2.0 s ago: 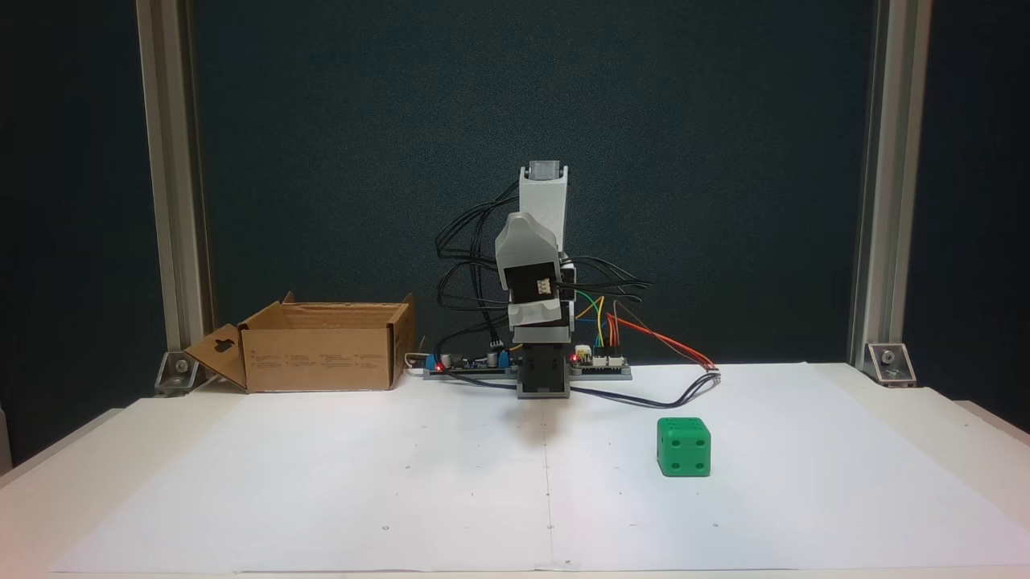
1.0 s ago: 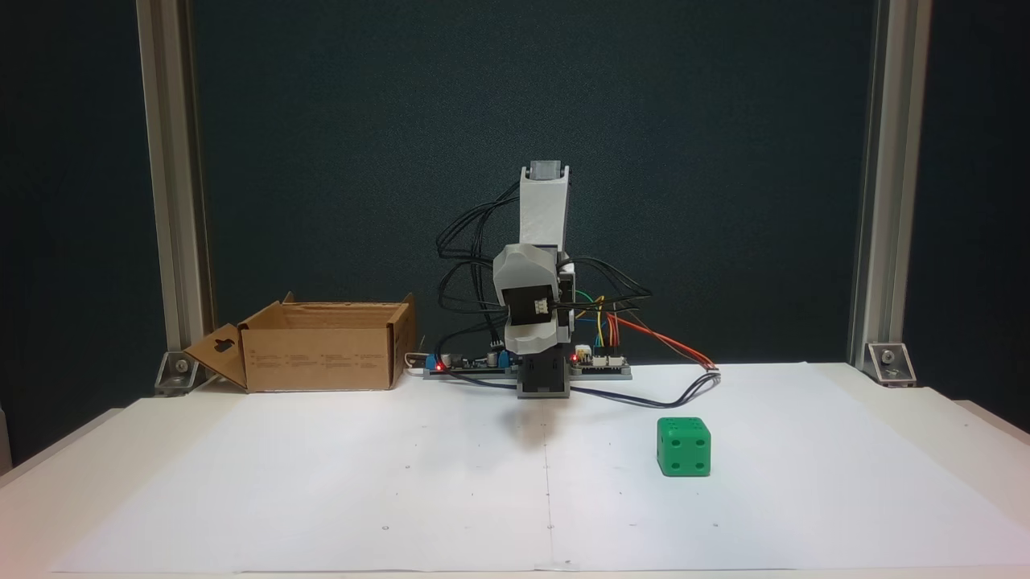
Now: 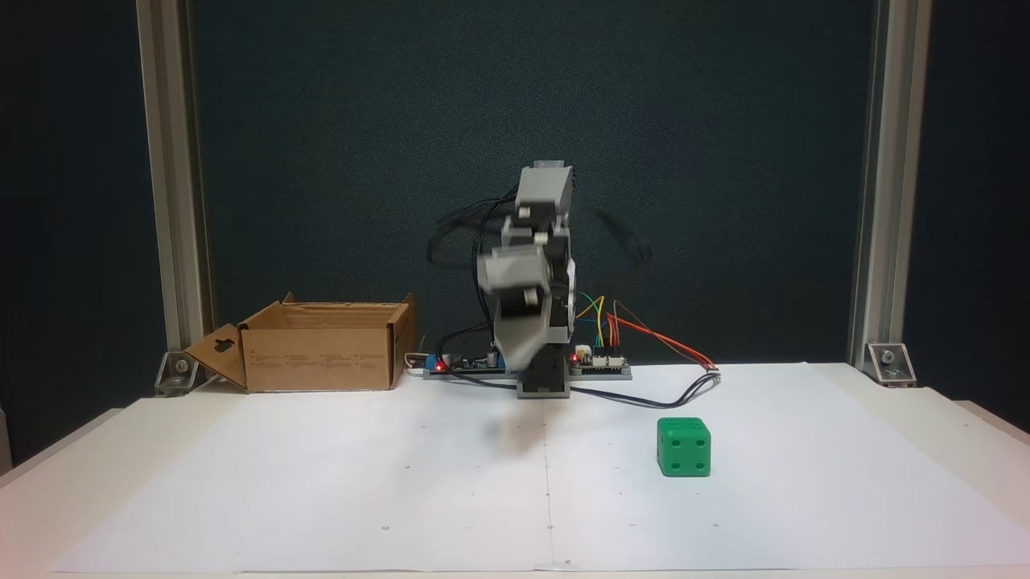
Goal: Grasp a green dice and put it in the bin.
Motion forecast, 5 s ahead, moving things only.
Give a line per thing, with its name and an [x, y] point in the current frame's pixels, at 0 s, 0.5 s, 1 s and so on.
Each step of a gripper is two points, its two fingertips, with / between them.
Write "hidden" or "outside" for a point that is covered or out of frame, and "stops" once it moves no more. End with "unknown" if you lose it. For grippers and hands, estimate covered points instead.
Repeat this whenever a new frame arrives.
gripper: [504, 285]/[520, 347] [561, 252]/[566, 294] [634, 289]/[622, 296] [683, 309]/[676, 309] [681, 330]/[676, 325] [692, 366]/[686, 355] [691, 391]/[684, 375] [700, 412]/[690, 389] [704, 444]/[693, 416] [703, 461]/[693, 432] [696, 472]/[687, 440]

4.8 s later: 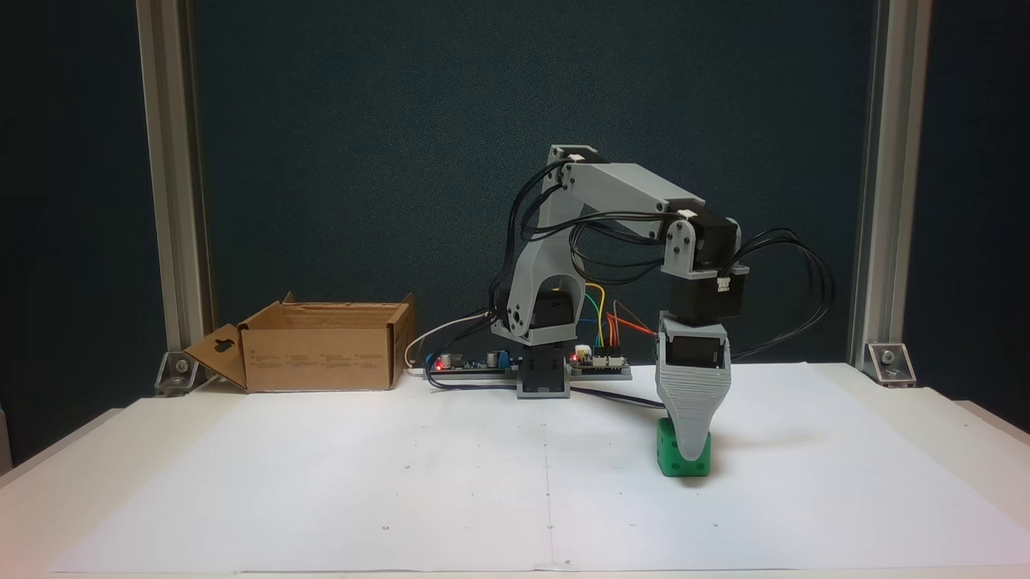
green dice: [684, 447] [684, 447] [684, 447] [684, 447] [684, 447] [683, 446] [677, 432] [651, 367] [625, 302] [517, 282] [389, 274]
gripper: [700, 470]/[690, 439] [696, 475]/[688, 443] [690, 478]/[684, 447] [689, 487]/[683, 455] [689, 488]/[684, 460] [686, 483]/[683, 464] [685, 479]/[682, 462] [665, 405]/[665, 395] [638, 320]/[641, 319] [544, 306]/[564, 309] [333, 287]/[362, 296]

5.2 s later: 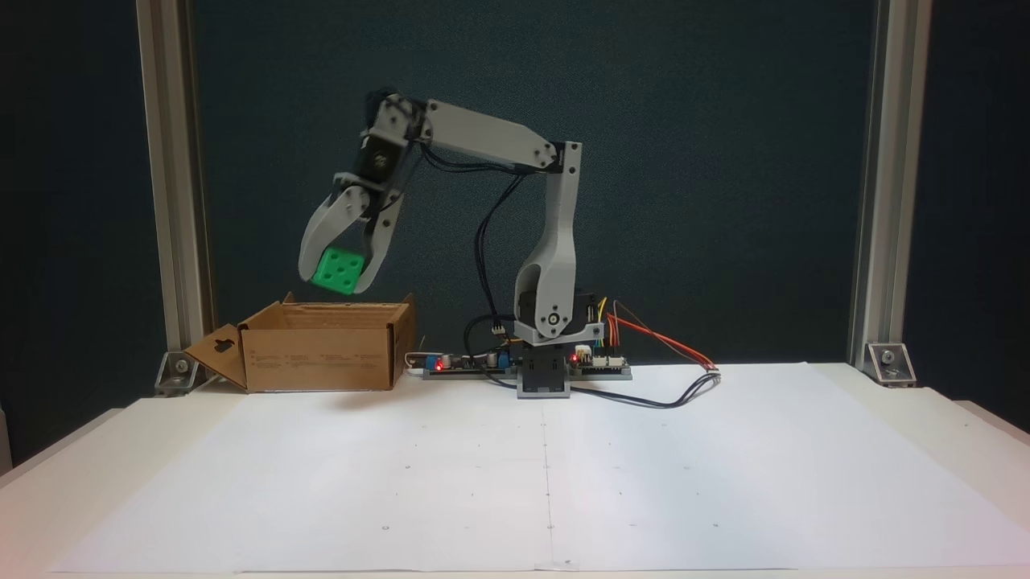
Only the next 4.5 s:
green dice: [338, 270] [339, 301] [340, 325] hidden hidden hidden hidden hidden hidden hidden
gripper: [306, 280]/[334, 289] [332, 296]/[356, 300] [318, 334]/[341, 336] [269, 297]/[316, 312] [265, 183]/[312, 231] [563, 197]/[559, 262] [543, 245]/[542, 314] [537, 199]/[536, 275] [544, 243]/[543, 314] [539, 236]/[538, 307]

